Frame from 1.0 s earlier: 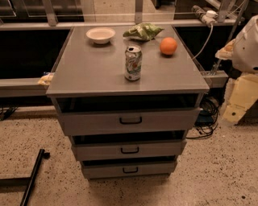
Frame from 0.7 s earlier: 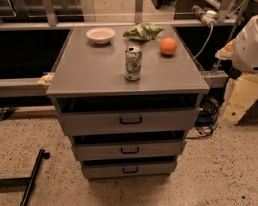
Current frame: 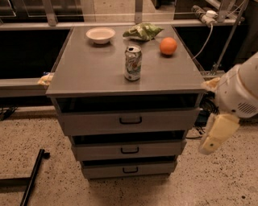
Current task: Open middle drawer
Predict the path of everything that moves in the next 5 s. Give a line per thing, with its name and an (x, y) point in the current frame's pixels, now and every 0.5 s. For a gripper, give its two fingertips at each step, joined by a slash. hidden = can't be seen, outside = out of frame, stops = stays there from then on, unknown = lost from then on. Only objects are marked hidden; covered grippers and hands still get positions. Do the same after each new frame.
robot gripper: (202, 85)/(204, 152) (179, 109)/(180, 168) (168, 119)/(168, 175) (160, 124)/(162, 179) (146, 132)/(154, 184) (146, 137)/(156, 184) (152, 138)/(161, 182) (153, 136)/(160, 177) (154, 134)/(159, 173) (155, 133)/(159, 170) (156, 133)/(160, 170)

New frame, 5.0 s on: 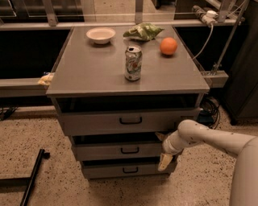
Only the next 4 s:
gray drawer with black handle: (129, 148) (129, 148) (129, 148) (129, 149) (129, 151) (129, 155) (130, 158) (130, 163) (130, 168)
robot gripper: (156, 133)/(160, 170) (160, 135)/(164, 171) (159, 136)/(164, 172) (161, 137)/(166, 175) (164, 141)/(170, 180) (168, 147)/(174, 186) (171, 155)/(178, 195) (174, 163)/(182, 202) (177, 171)/(186, 204)

